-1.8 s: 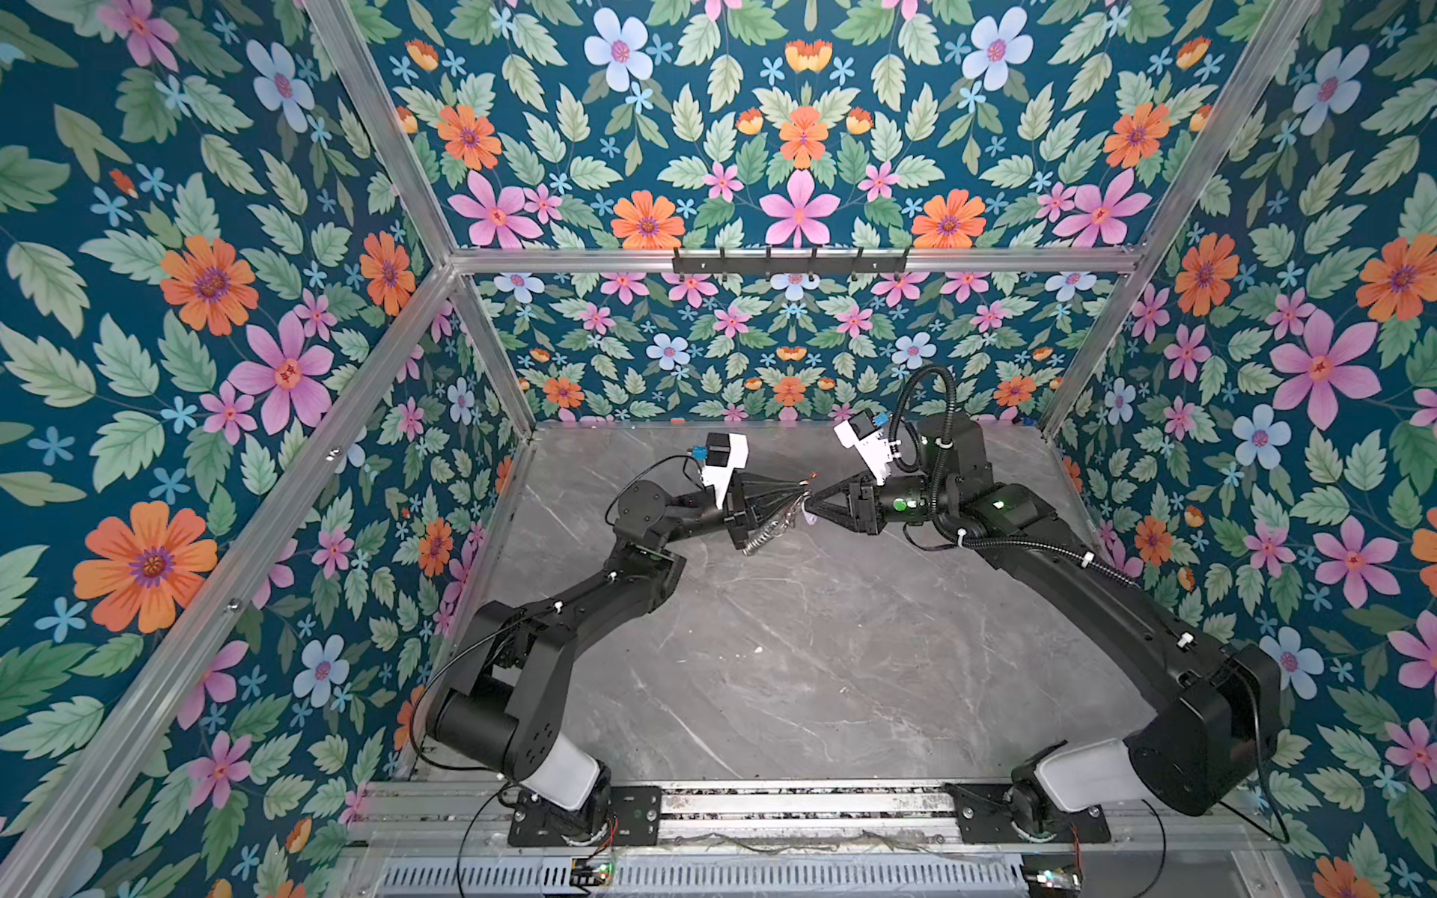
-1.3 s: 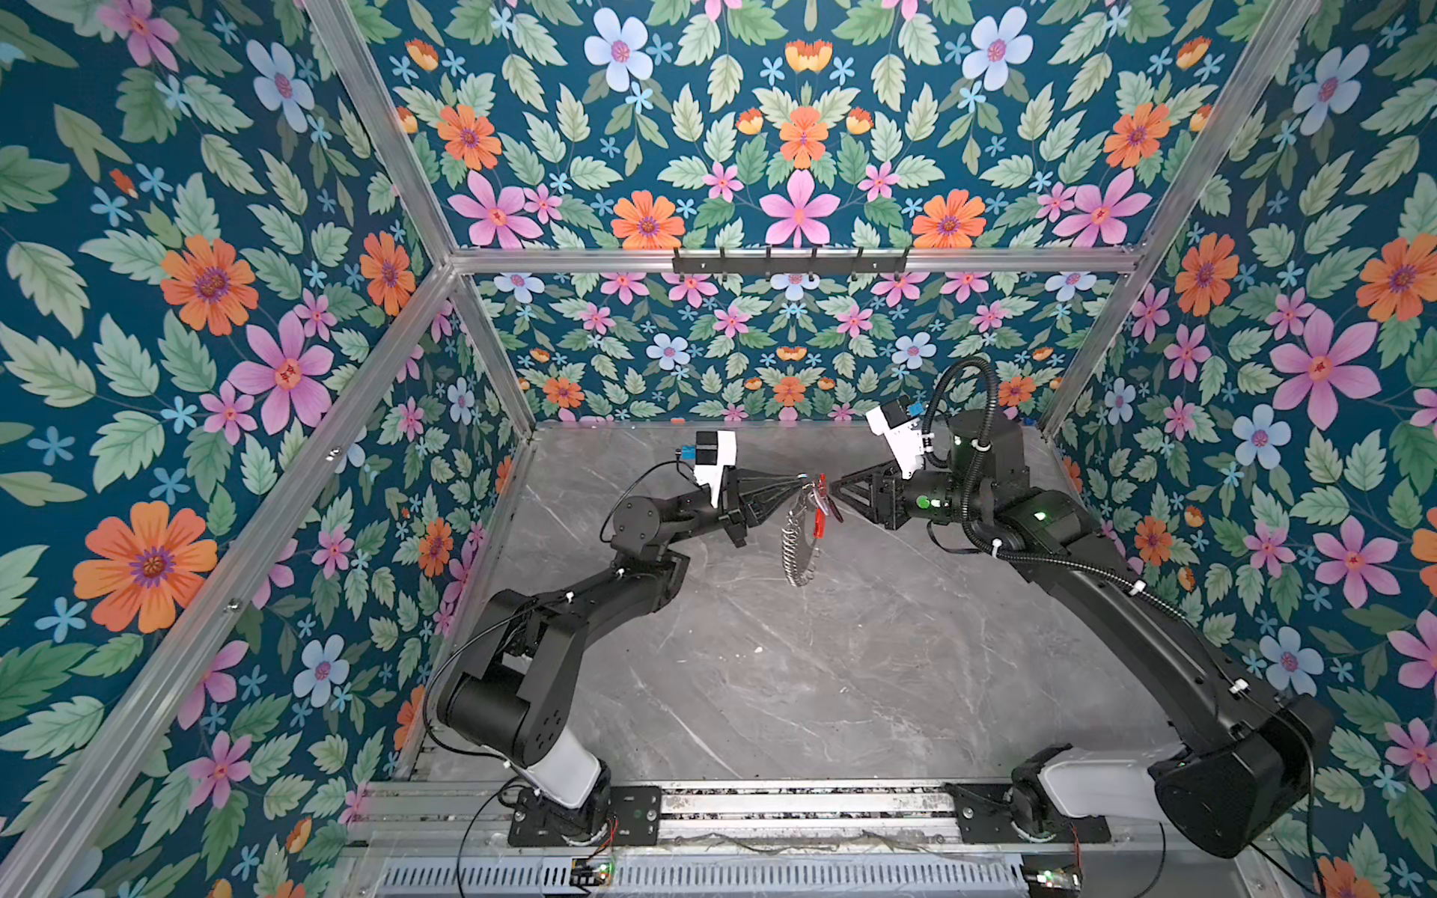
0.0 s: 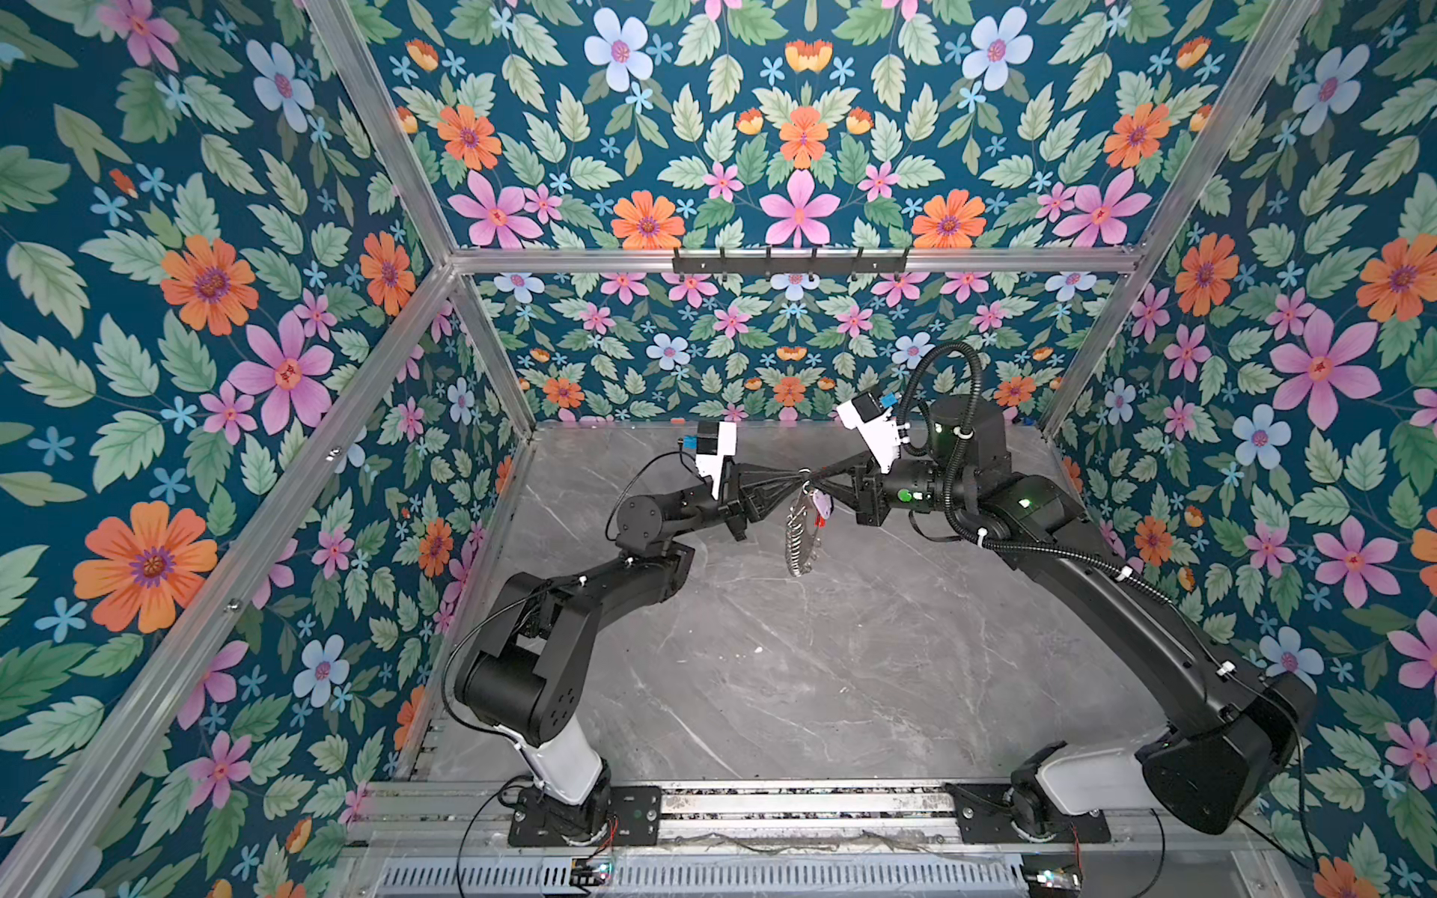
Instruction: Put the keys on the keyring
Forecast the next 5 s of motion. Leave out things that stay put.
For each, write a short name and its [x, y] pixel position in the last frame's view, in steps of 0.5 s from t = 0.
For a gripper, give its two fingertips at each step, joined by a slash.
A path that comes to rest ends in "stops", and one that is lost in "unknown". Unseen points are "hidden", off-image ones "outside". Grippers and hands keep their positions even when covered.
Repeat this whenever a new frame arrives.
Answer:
key with lilac tag: [820, 501] [821, 506] [825, 529] [820, 530] [822, 525] [822, 517] [822, 509] [822, 501] stops
robot's left gripper: [802, 477]/[802, 478] [795, 468]/[800, 486] [802, 493]/[806, 511] [811, 509]/[811, 509] [808, 507]/[808, 508] [809, 488]/[809, 489] [808, 485]/[808, 485] [807, 481]/[807, 481] stops
robot's right gripper: [812, 478]/[812, 478] [821, 493]/[821, 493] [819, 511]/[819, 510] [817, 512]/[817, 512] [833, 504]/[843, 495] [827, 494]/[835, 488] [827, 482]/[833, 477] [823, 480]/[828, 475] [820, 477]/[822, 475] stops

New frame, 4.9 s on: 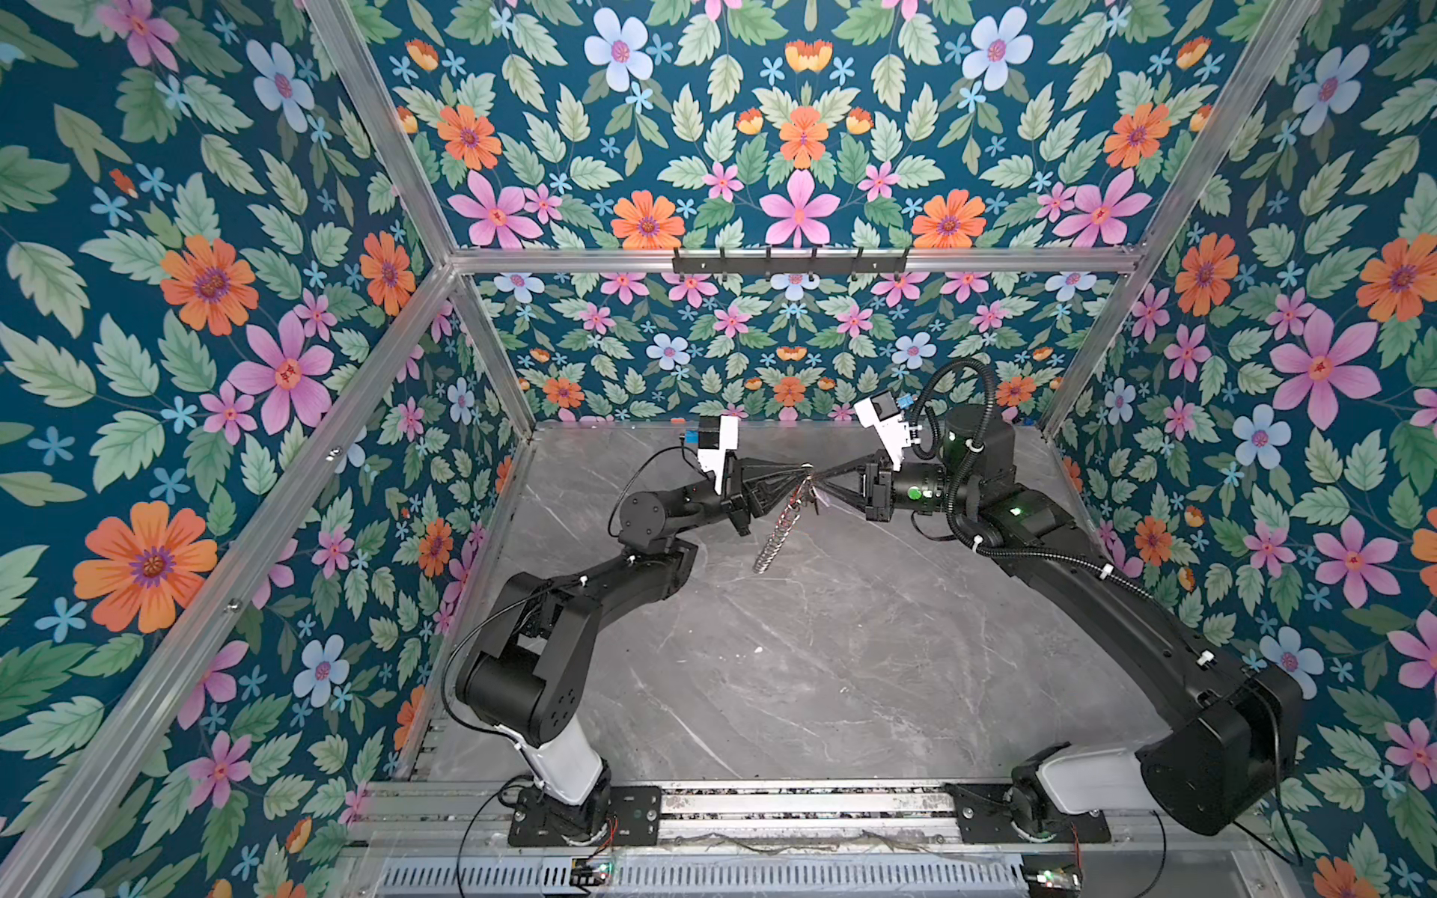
large metal keyring with red grip: [784, 523] [824, 516] [817, 518] [811, 523] [814, 529] [821, 540] [826, 555] [827, 561] [825, 553] [826, 543] [828, 534]
key with lilac tag: [815, 494] [833, 492] [827, 494] [823, 495] [822, 502] [823, 516] [825, 526] [826, 528] [827, 525] [830, 520] [832, 514]
robot's left gripper: [806, 471]/[806, 471] [808, 471]/[808, 471] [812, 470]/[812, 470] [813, 470]/[813, 471] [802, 476]/[804, 487] [813, 498]/[815, 509] [821, 504]/[822, 515] [827, 515]/[827, 517] [828, 516]/[828, 516] [830, 504]/[830, 505] [829, 496]/[829, 496]
robot's right gripper: [814, 479]/[814, 478] [833, 468]/[837, 464] [820, 475]/[822, 473] [818, 472]/[819, 471] [830, 477]/[830, 477] [836, 512]/[836, 512] [831, 515]/[832, 514] [831, 516]/[831, 516] [832, 517]/[832, 516] [835, 506]/[835, 506] [836, 501]/[846, 491]

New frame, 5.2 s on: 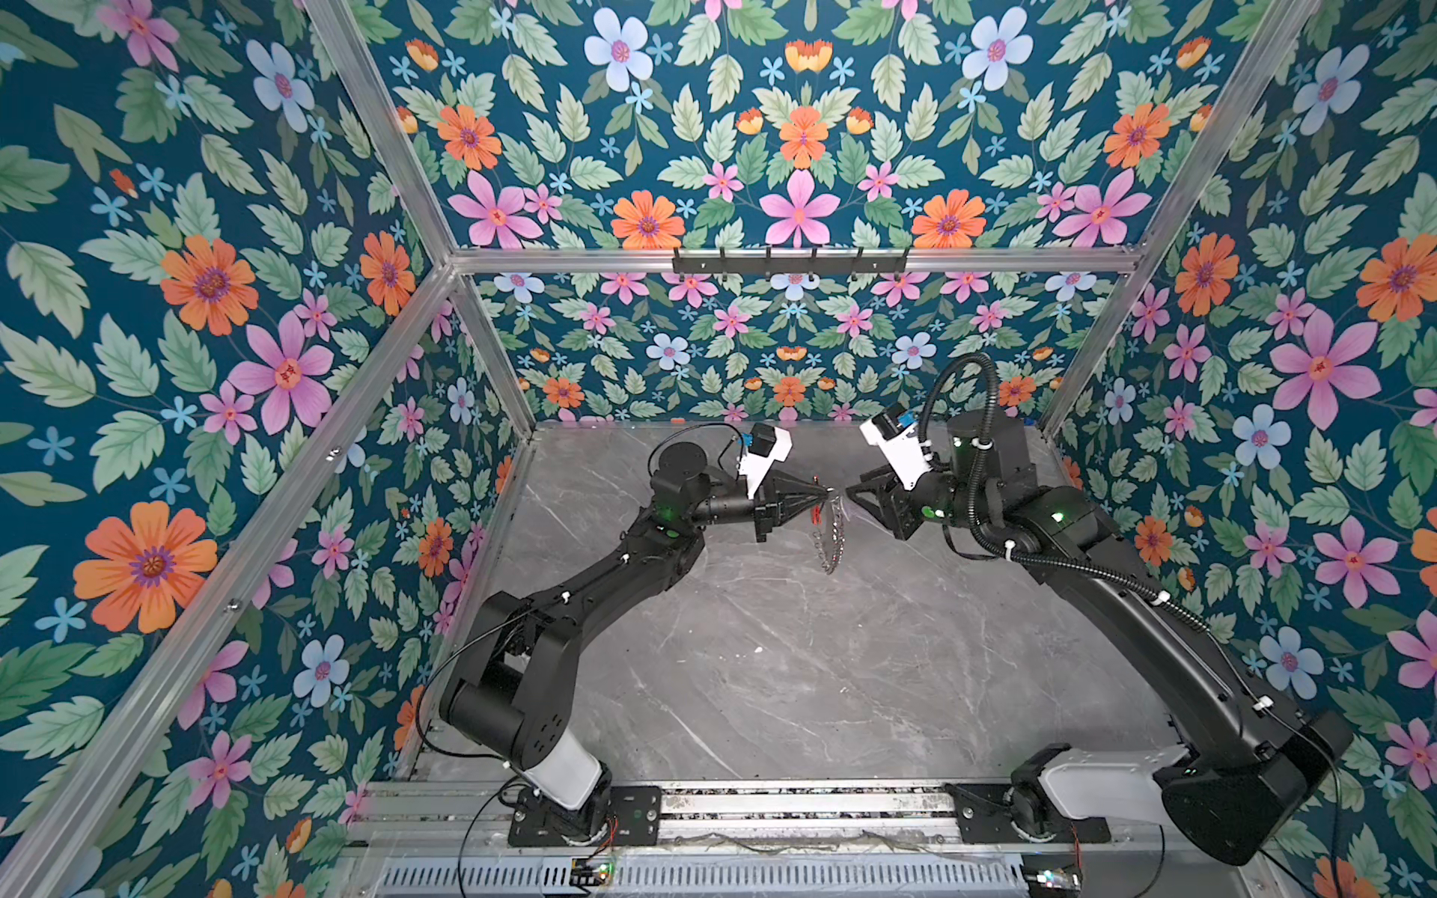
large metal keyring with red grip: [829, 530] [823, 515] [819, 508] [818, 506] [812, 496] [812, 505] [813, 509] [814, 500] [824, 507] stops
key with lilac tag: [833, 512] [833, 493] [834, 488] [835, 484] [839, 483] [829, 479] [830, 478] [826, 478] [836, 481] stops
robot's left gripper: [828, 494]/[828, 495] [821, 475]/[821, 475] [818, 464]/[818, 465] stops
robot's right gripper: [850, 491]/[862, 480] [844, 480]/[852, 476] [836, 465]/[840, 461] [834, 457]/[835, 455] [830, 461]/[830, 461] [829, 468]/[830, 467] [837, 474]/[842, 469] [824, 485]/[831, 477] [834, 484]/[834, 484] [846, 489]/[847, 489] [848, 489]/[851, 487]

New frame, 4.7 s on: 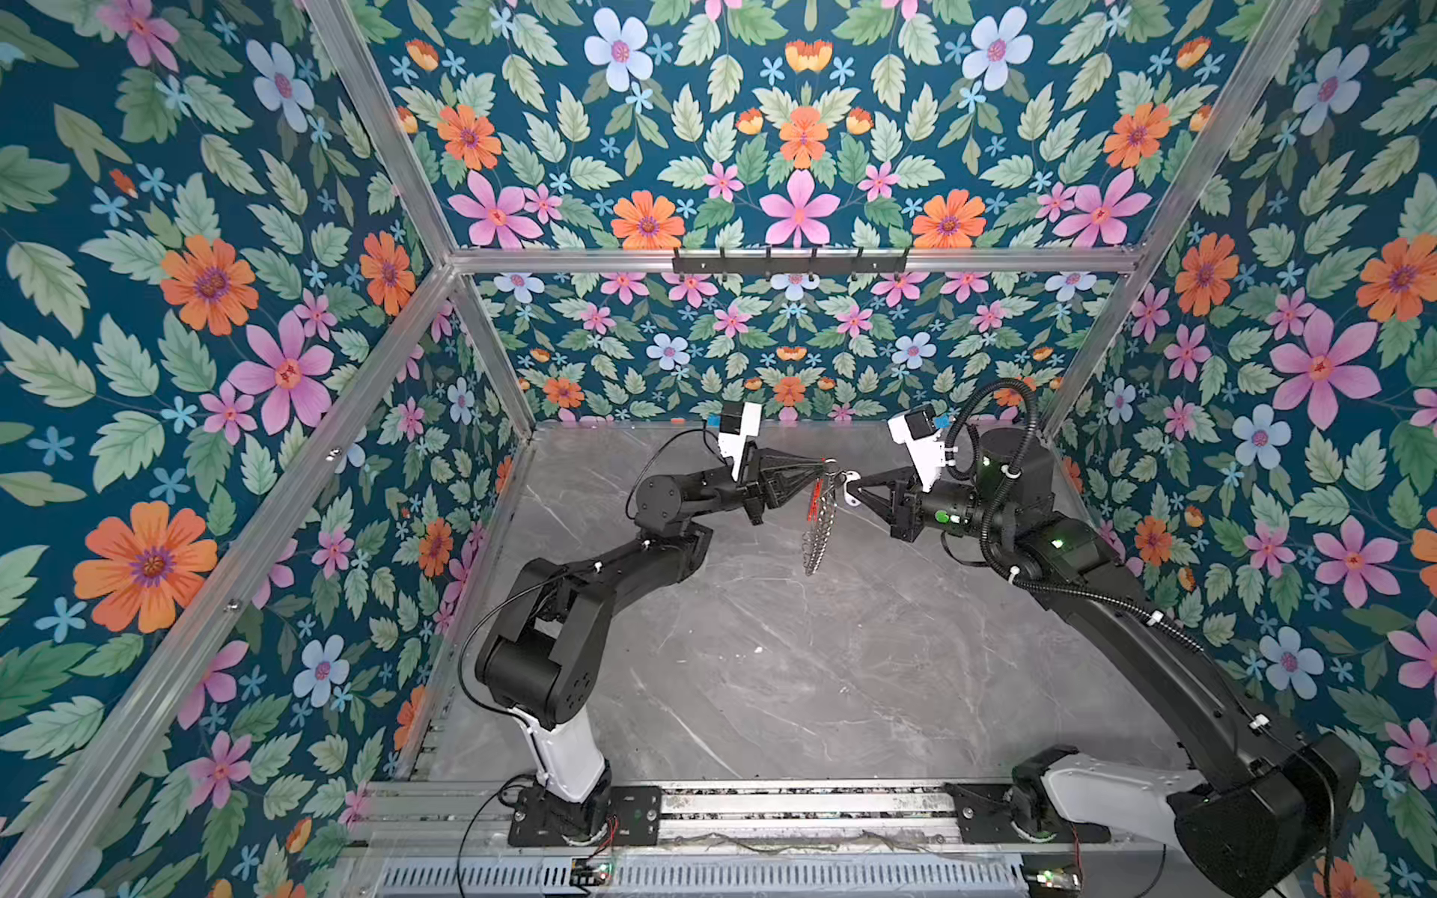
large metal keyring with red grip: [820, 519] [820, 515] [825, 512] [839, 532] [888, 566] [862, 589] [849, 595] stops
key with lilac tag: [849, 487] [839, 480] [837, 479] [851, 503] [888, 549] [843, 573] [825, 579] stops
robot's left gripper: [822, 464]/[822, 464] [821, 459]/[821, 460] [819, 459]/[819, 459] [842, 483]/[842, 484] [873, 533]/[873, 533] [823, 560]/[826, 566] [750, 506]/[787, 531] [675, 519]/[726, 534] [623, 519]/[681, 520] [567, 547]/[622, 542] [567, 549]/[622, 543]
robot's right gripper: [852, 484]/[853, 484] [856, 485]/[859, 483] [863, 486]/[882, 479] [900, 523]/[921, 520] [912, 538]/[932, 539] [906, 550]/[931, 552] [977, 557]/[1033, 570] [982, 575]/[1038, 586] [975, 555]/[1029, 566] [962, 548]/[1016, 556] [962, 548]/[1016, 555]

